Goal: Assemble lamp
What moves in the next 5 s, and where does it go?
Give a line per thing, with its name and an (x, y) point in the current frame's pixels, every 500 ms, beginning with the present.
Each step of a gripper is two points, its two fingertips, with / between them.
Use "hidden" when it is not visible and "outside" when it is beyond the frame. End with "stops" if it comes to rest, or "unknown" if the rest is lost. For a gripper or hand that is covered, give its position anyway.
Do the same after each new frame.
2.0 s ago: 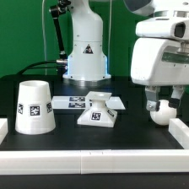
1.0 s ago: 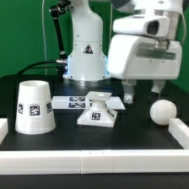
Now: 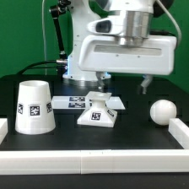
white lamp base: (97, 111) (97, 111) (97, 111) (97, 111) (97, 111) (98, 111) (98, 111) (106, 115) (130, 124) (157, 134) (163, 137)
gripper: (105, 92)/(137, 93) (104, 92)/(136, 93) (84, 89)/(114, 91) (81, 93)/(111, 94) (83, 95)/(113, 97) (84, 100)/(113, 102) (88, 100)/(110, 102) (92, 104)/(115, 105) (111, 114)/(136, 114) (139, 124)/(166, 124) (150, 127)/(178, 128)

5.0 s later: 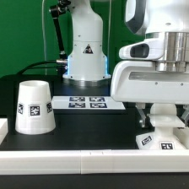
white lamp base: (163, 137) (162, 135) (159, 134) stops
gripper: (150, 127)/(178, 128) (147, 124)/(185, 125) (140, 101)/(174, 102) (140, 98)/(173, 99) (133, 100)/(165, 101) (137, 99)/(168, 101) (144, 99)/(175, 101) (142, 98)/(174, 100) (141, 96)/(172, 101) (142, 98)/(174, 102) (139, 101)/(171, 105)

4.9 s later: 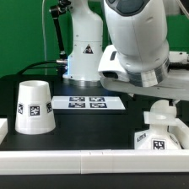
white lamp bulb: (163, 112) (163, 112) (163, 112) (163, 112) (163, 112) (163, 112) (162, 112) (159, 111) (148, 103) (139, 99) (135, 100)
gripper: (139, 100)/(170, 104) (153, 106)/(186, 107) (149, 108)/(182, 109) (148, 106)/(180, 107) (149, 109)/(181, 111) (148, 113)/(179, 115) (148, 114)/(178, 117) (150, 114)/(174, 118) (136, 107)/(162, 109) (127, 102)/(154, 103) (121, 100)/(148, 99)

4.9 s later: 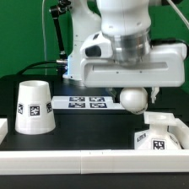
white lamp bulb: (134, 100) (139, 98) (146, 89) (153, 77) (154, 73) (159, 71) (161, 70) (161, 74) (162, 79) (163, 83) (166, 84)
gripper: (121, 102)/(148, 102) (125, 94)/(154, 93) (139, 78)/(168, 76) (141, 79)/(169, 77) (139, 64)/(170, 62) (149, 62)/(180, 61) (147, 62)/(178, 62) (147, 63)/(178, 63) (146, 71)/(178, 72) (151, 73)/(182, 74) (152, 74)/(183, 75)

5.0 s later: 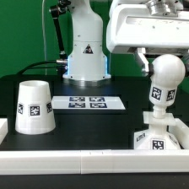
white lamp bulb: (166, 84) (167, 81) (168, 84) (168, 89) (168, 91) (167, 92) (166, 92) stops
gripper: (152, 74)/(183, 75) (154, 72)/(185, 73) (153, 77)/(183, 78) (155, 80)/(185, 81) (156, 82)/(185, 83) (153, 84)/(187, 85) (153, 73)/(187, 74) (153, 71)/(187, 71) (140, 81)/(175, 79) (142, 83)/(177, 81) (147, 84)/(182, 81)

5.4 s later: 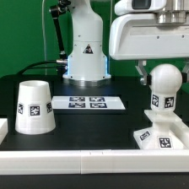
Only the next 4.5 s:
white lamp base: (161, 133) (161, 133) (162, 134) (163, 135) stops
gripper: (150, 84)/(180, 82) (149, 84)/(180, 83) (147, 83)/(179, 84) (153, 83)/(177, 85) (156, 83)/(175, 86) (149, 84)/(185, 85) (145, 85)/(185, 84) (148, 85)/(186, 83) (154, 86)/(181, 83) (159, 85)/(173, 83)

